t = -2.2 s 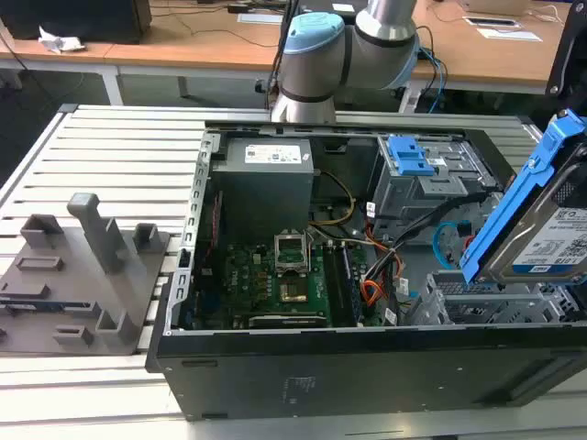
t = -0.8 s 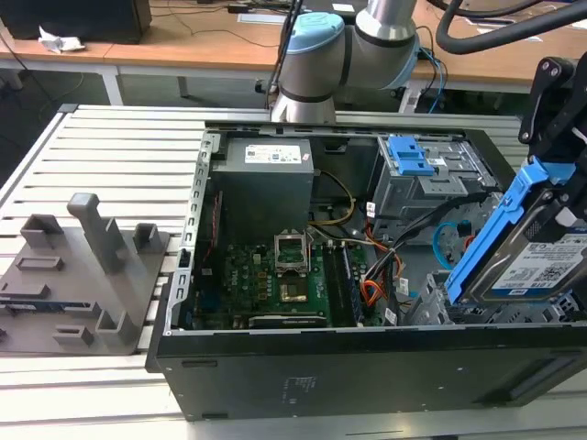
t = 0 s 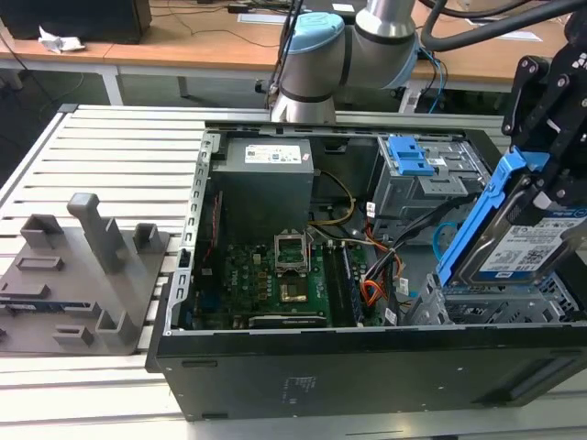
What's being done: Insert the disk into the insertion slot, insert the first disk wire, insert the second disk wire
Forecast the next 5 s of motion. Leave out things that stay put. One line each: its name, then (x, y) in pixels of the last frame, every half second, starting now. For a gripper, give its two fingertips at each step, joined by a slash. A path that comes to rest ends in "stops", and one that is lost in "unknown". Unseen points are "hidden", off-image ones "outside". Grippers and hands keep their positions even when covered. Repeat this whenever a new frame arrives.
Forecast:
hard disk in blue caddy: (521, 225) (516, 231) (511, 236) (506, 243) (498, 257) (490, 271) (483, 285) (475, 299) stops
gripper: (506, 195)/(521, 217) (502, 200)/(517, 223) (497, 208)/(511, 230) (492, 216)/(505, 239) (486, 226)/(499, 248) (484, 222)/(501, 251) (488, 229)/(496, 244) (492, 236)/(492, 237) (497, 236)/(497, 236) (498, 242)/(499, 243) (491, 254)/(491, 254)

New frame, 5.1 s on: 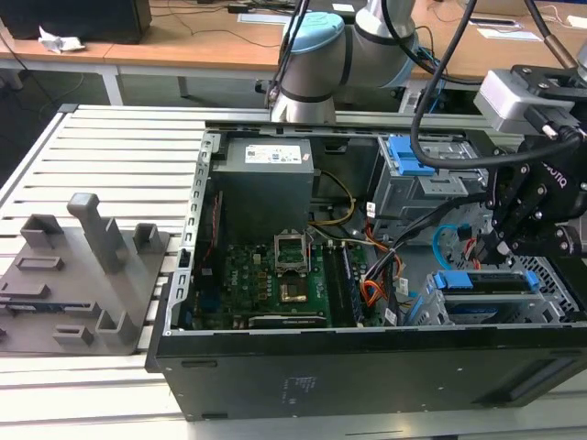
gripper: (490, 255)/(491, 255) (490, 255)/(490, 255) (490, 255)/(490, 255) (490, 255)/(491, 256) (486, 247)/(495, 264) (491, 239)/(501, 256) (488, 231)/(497, 247) (483, 216)/(491, 231) (481, 215)/(489, 230) (477, 222)/(485, 237) (474, 227)/(482, 241)

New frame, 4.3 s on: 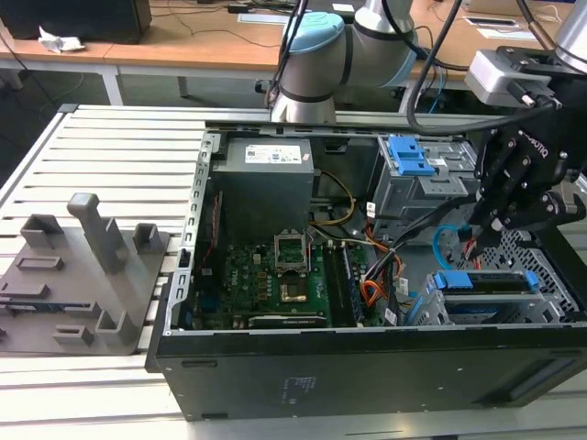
red and orange power cable: (472, 251) (472, 251) (471, 252) (471, 252) (471, 252) (471, 252) (475, 256) (482, 262) (487, 264) (492, 266) (493, 266)
gripper: (478, 221)/(486, 235) (475, 225)/(483, 239) (478, 227)/(486, 241) (486, 229)/(494, 243) (487, 232)/(493, 241) (489, 234)/(492, 239) (494, 242)/(497, 247) (504, 261)/(508, 266) (509, 267)/(512, 272) (518, 266)/(522, 272) (518, 269)/(521, 274)

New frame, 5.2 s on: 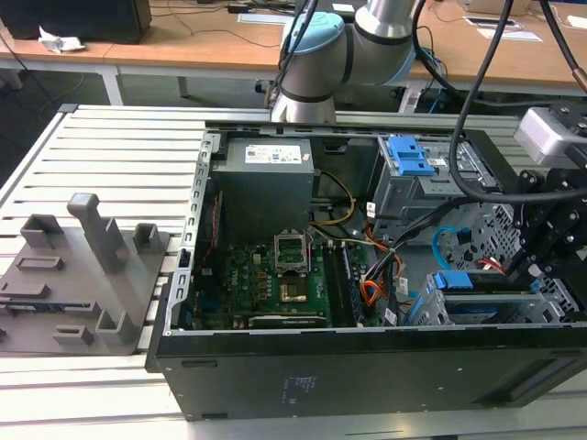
gripper: (517, 269)/(521, 275) (511, 262)/(515, 267) (509, 263)/(512, 268) (507, 260)/(510, 265) (506, 261)/(509, 266) (508, 262)/(511, 268) (510, 264)/(513, 269) (510, 266)/(513, 271) (510, 260)/(517, 272) (525, 239)/(529, 246) (534, 232)/(534, 233)

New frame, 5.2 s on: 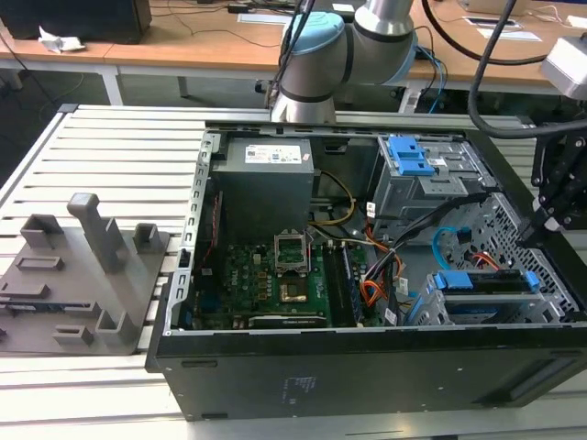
gripper: (532, 232)/(533, 232) (508, 233)/(508, 234) (507, 233)/(508, 234) (507, 233)/(508, 234) (503, 227)/(511, 241) (501, 227)/(514, 243) (476, 220)/(487, 234) (462, 222)/(472, 236) (460, 228)/(470, 242) (465, 235)/(468, 240) (474, 253)/(478, 258)

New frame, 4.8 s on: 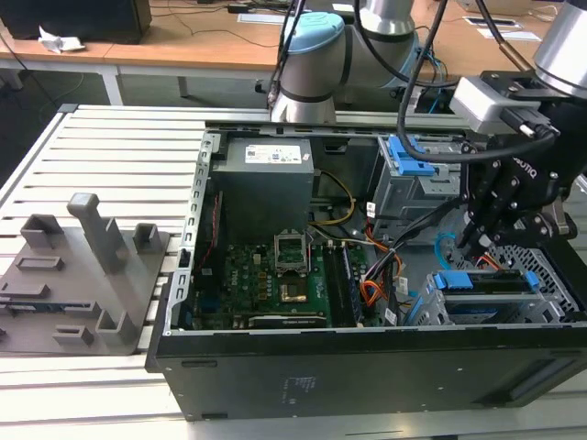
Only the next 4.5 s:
blue SATA data cable: (447, 247) (450, 248) (453, 249) (457, 251) (460, 252) (462, 252) stops
gripper: (470, 246)/(474, 250) (479, 260)/(482, 265) (481, 264)/(484, 268) (481, 263)/(484, 268) (487, 262)/(490, 267) (491, 261)/(494, 266) (492, 264)/(495, 269) (492, 268)/(495, 273) (491, 269)/(494, 274) (497, 257)/(503, 268)

